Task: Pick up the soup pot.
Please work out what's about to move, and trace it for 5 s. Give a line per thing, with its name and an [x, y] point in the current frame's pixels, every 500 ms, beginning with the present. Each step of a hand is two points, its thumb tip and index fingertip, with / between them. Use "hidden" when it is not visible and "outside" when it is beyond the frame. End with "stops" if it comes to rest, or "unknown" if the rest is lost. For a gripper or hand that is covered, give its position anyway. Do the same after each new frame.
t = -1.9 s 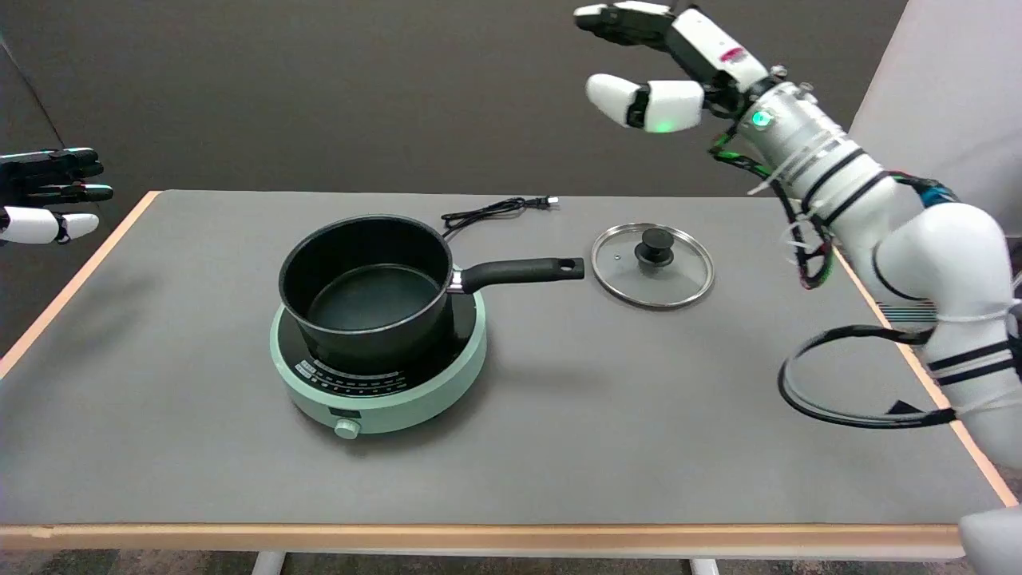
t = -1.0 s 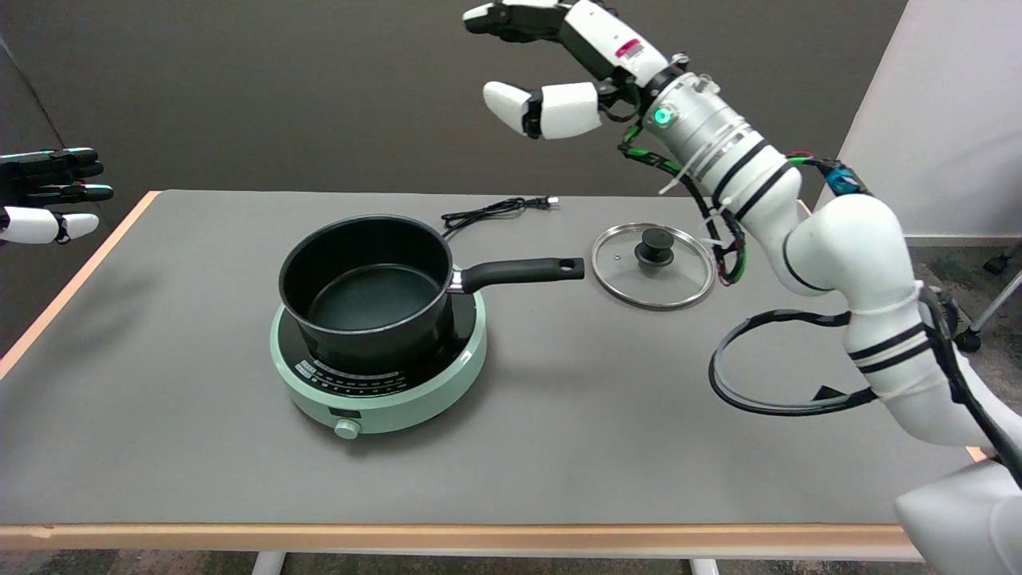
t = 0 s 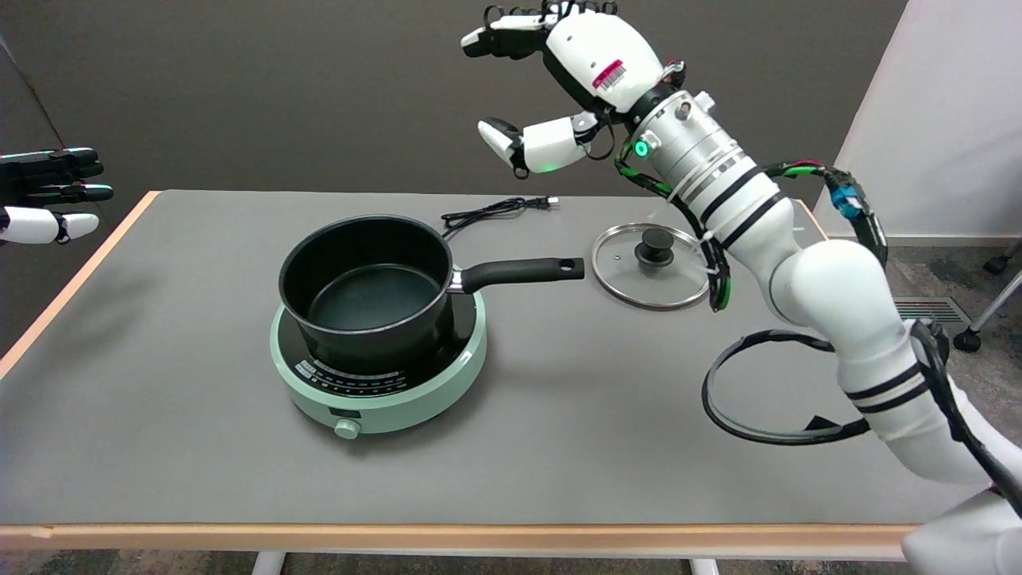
right robot hand: [481, 126]/[465, 45] [482, 136]/[477, 51] [476, 168]/[477, 65] [474, 184]/[481, 70] [477, 208]/[485, 86] [473, 256]/[485, 126] [470, 285]/[484, 159] [468, 307]/[481, 183] [471, 307]/[484, 187] [474, 300]/[490, 184] [457, 285]/[482, 159]

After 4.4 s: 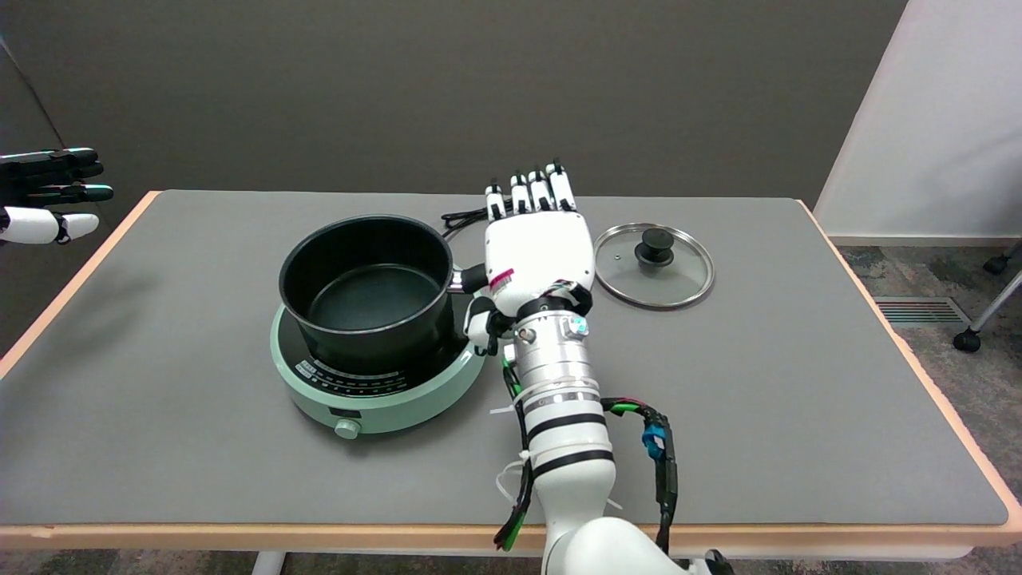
right robot hand: [477, 303]/[492, 188] [460, 288]/[483, 164] [443, 273]/[475, 139] [438, 274]/[469, 116] [479, 341]/[476, 99] [505, 366]/[489, 116] [504, 363]/[497, 142] [491, 353]/[492, 159] [476, 343]/[485, 174] [470, 336]/[488, 185] [475, 331]/[499, 193]

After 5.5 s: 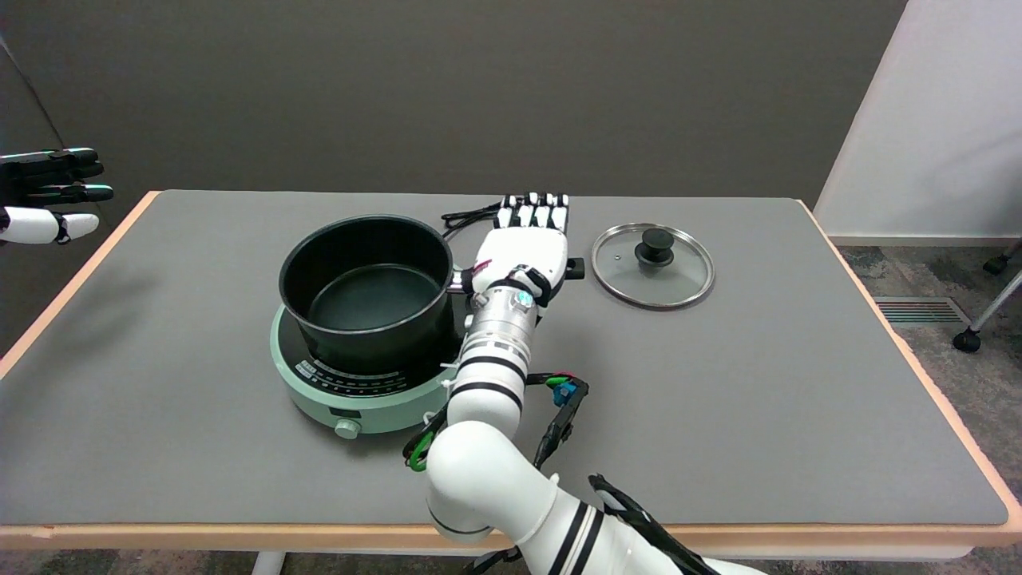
black soup pot: [377, 294] [377, 294] [377, 294] [377, 294] [377, 294] [374, 294] [371, 283] [370, 272] [387, 261] [438, 264] [489, 267]
right robot hand: [479, 327]/[506, 201] [479, 326]/[505, 200] [479, 323]/[493, 196] [481, 316]/[491, 226] [484, 308]/[490, 256] [484, 305]/[489, 268] [485, 304]/[490, 270] [487, 302]/[494, 270] [502, 293]/[513, 263] [551, 290]/[565, 261] [601, 286]/[616, 260]

